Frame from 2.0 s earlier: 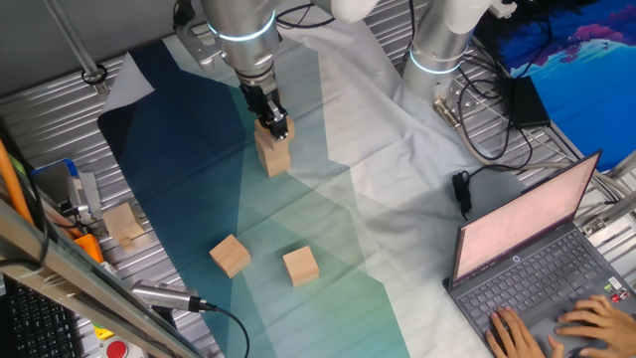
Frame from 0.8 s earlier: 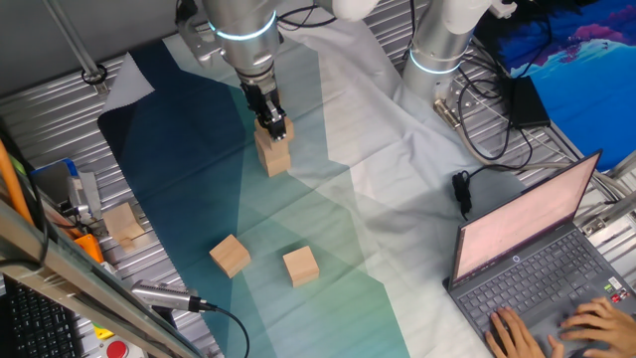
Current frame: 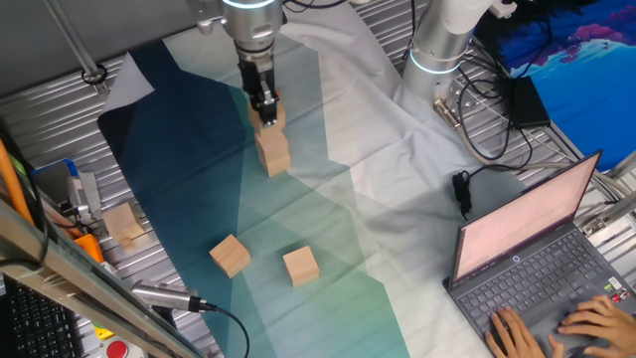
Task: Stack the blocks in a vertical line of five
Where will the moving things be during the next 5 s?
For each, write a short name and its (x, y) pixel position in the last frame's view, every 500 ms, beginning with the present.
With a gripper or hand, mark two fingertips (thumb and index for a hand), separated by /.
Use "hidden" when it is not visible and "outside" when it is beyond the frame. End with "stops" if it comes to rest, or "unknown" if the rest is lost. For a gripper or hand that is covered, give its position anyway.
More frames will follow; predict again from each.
hand on the right: (584, 351)/(558, 330) (585, 351)/(558, 327) (587, 351)/(561, 328) (589, 352)/(561, 331) (592, 342)/(563, 323) (591, 344)/(563, 328) (584, 337)/(560, 325) (574, 324)/(553, 314) (570, 320)/(552, 312) (575, 330)/(558, 322) (580, 338)/(562, 331)
gripper: (266, 124)/(257, 105) (264, 126)/(255, 107) (266, 131)/(257, 112) (265, 133)/(257, 114) (265, 134)/(257, 115) (267, 137)/(258, 118) stops

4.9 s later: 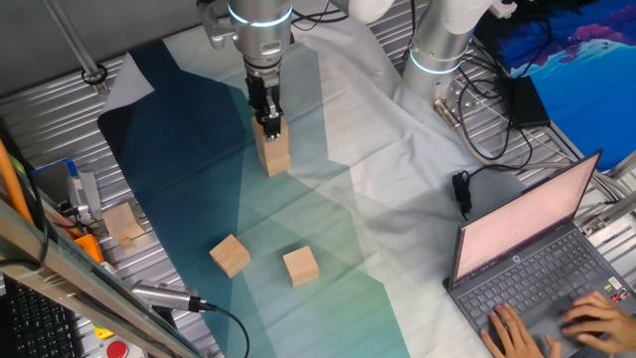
hand on the right: (579, 338)/(562, 331) (581, 338)/(562, 329) (582, 337)/(561, 327) (583, 337)/(561, 326) (584, 337)/(561, 326) (586, 341)/(561, 329) (588, 343)/(564, 331) (588, 343)/(564, 330) (588, 344)/(563, 332) (582, 338)/(559, 323) (557, 316)/(541, 297)
gripper: (270, 137)/(261, 119) (269, 138)/(260, 119) (271, 139)/(258, 114) (266, 140)/(247, 109) (249, 152)/(231, 126) (239, 183)/(216, 159) (232, 202)/(213, 182) (234, 203)/(215, 185) (235, 203)/(215, 186) (235, 203)/(214, 187) (222, 220)/(196, 198)

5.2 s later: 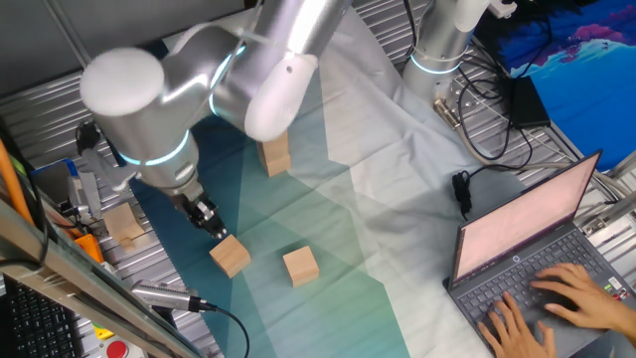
wooden cube: (231, 256) (231, 256) (231, 256) (231, 256) (231, 256) (231, 256) (229, 253) (225, 246) (223, 233) (224, 204) (236, 169)
hand on the right: (546, 306)/(532, 284) (548, 309)/(529, 285) (583, 312)/(568, 292) (584, 312)/(570, 294) (584, 312)/(570, 295) (584, 311)/(570, 295) (585, 311)/(571, 294) (586, 309)/(572, 292) (586, 308)/(573, 290) (586, 309)/(572, 291) (588, 327)/(570, 311)
gripper: (217, 229)/(191, 206) (221, 243)/(197, 219) (229, 256)/(206, 232) (233, 261)/(210, 237) (235, 264)/(213, 240) (237, 264)/(216, 239) (237, 264)/(218, 241) (234, 261)/(220, 242) (228, 243)/(214, 224) (230, 201)/(215, 182) (242, 159)/(228, 141)

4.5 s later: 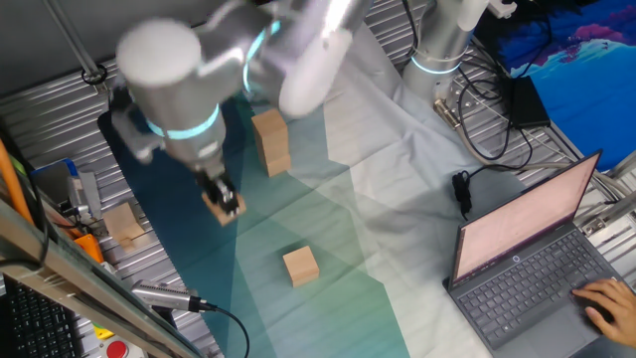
wooden cube: (224, 204) (236, 169) (249, 136) (262, 118) (264, 115) stops
hand on the left: outside outside outside outside outside outside outside (549, 340)/(530, 326) (542, 333)/(518, 316) (535, 323)/(503, 303) (529, 325)/(502, 302)
hand on the right: (586, 309)/(572, 291) (588, 327)/(570, 311) (589, 341)/(567, 326) (590, 338)/(567, 322) (591, 339)/(568, 322) (596, 344)/(572, 329) (585, 343)/(560, 326) (576, 284)/(559, 266) (574, 272)/(558, 252) (574, 274)/(556, 253) (555, 306)/(536, 287)
gripper: (230, 201)/(215, 182) (242, 159)/(228, 141) (257, 139)/(243, 121) (270, 124)/(255, 106) (270, 119)/(256, 102) (274, 114)/(260, 98) (273, 114)/(261, 97) (268, 116)/(258, 98) stops

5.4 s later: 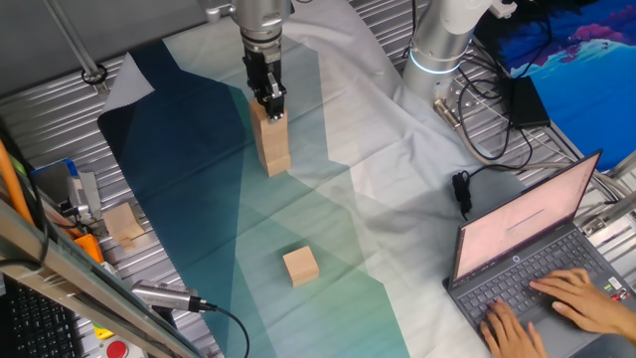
hand on the left: (531, 323)/(500, 299) (533, 325)/(511, 291) (534, 325)/(503, 303) stops
hand on the right: (554, 305)/(530, 284) (571, 295)/(553, 271) (589, 304)/(572, 287) (589, 306)/(572, 288) (588, 307)/(571, 289) (588, 308)/(570, 290) (587, 308)/(570, 291) (586, 308)/(570, 289) (582, 285)/(567, 267) (577, 264)/(563, 246) (570, 270)/(555, 248)
gripper: (272, 119)/(261, 100) (272, 119)/(261, 101) (273, 119)/(262, 101) (274, 119)/(263, 101) (273, 119)/(262, 101) (273, 120)/(261, 102) (267, 121)/(247, 97) (256, 137)/(231, 106) (243, 174)/(218, 140) (244, 213)/(223, 184) (252, 230)/(231, 202)

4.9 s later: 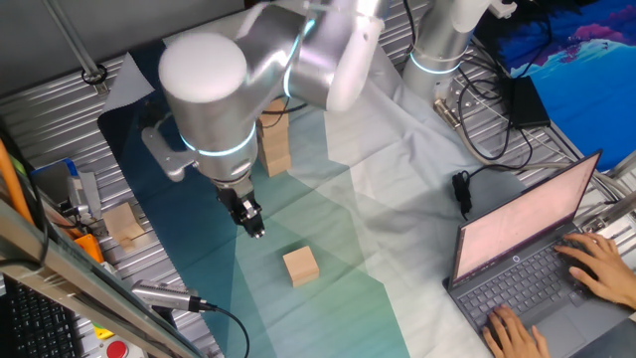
hand on the left: (535, 327)/(504, 304) (535, 327)/(504, 304) (534, 327)/(504, 304) (534, 326)/(504, 304) (538, 330)/(509, 308) (559, 351)/(535, 326) (540, 328)/(506, 304) stops
hand on the right: (570, 270)/(555, 248) (570, 270)/(555, 248) (580, 283)/(563, 265) (590, 297)/(570, 283) (595, 306)/(574, 293) (591, 309)/(571, 293) stops
gripper: (252, 229)/(231, 201) (254, 228)/(230, 201) (256, 226)/(228, 203) (258, 226)/(230, 203) (277, 231)/(252, 205) (289, 239)/(268, 212) (298, 259)/(279, 229) (297, 267)/(279, 238) (298, 269)/(280, 240) (301, 273)/(284, 244) (303, 277)/(286, 248)

